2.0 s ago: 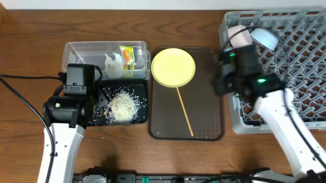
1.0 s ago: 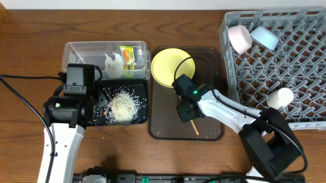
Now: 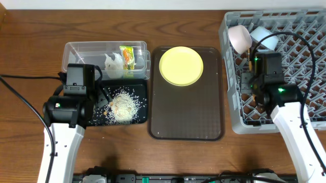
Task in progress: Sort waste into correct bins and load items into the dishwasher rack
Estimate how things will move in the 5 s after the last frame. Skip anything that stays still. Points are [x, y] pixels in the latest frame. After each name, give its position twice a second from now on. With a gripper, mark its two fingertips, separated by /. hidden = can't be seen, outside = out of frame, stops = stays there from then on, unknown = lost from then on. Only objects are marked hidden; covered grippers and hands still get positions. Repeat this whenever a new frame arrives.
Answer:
yellow plate: [181, 66] [181, 66] [181, 66] [182, 66] [183, 67] [185, 73] [220, 62] [260, 57] [263, 70] [263, 72] [263, 73]
robot's left gripper: [78, 102]/[101, 93] [78, 102]/[101, 93] [78, 102]/[101, 93] [78, 102]/[101, 93] [78, 102]/[101, 93] [78, 102]/[101, 93] [78, 102]/[101, 93] [78, 102]/[101, 93] [78, 102]/[101, 92] [90, 89]/[114, 84] [97, 109]/[122, 108]
robot's right gripper: [252, 77]/[252, 77] [238, 85]/[241, 85] [234, 71]/[245, 71] [205, 57]/[217, 56] [202, 69]/[213, 69] [204, 73]/[204, 73] [246, 48]/[246, 48] [298, 52]/[298, 52] [278, 61]/[289, 60] [246, 58]/[265, 56] [235, 88]/[259, 90]

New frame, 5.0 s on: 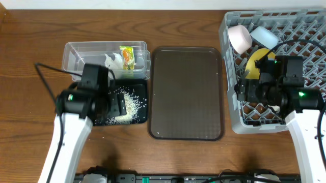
robot's left gripper: [97, 109]/[121, 107] [93, 119]/[122, 121] [92, 123]/[120, 125] [91, 123]/[120, 125] [92, 123]/[120, 125] [92, 123]/[121, 125] [92, 123]/[121, 125] [88, 123]/[117, 123] [84, 107]/[111, 104] [87, 105]/[114, 102] [88, 105]/[114, 102]
robot's right gripper: [236, 87]/[259, 89] [241, 106]/[269, 106] [239, 123]/[266, 124] [246, 127]/[274, 130] [247, 101]/[277, 101] [241, 104]/[269, 104] stops

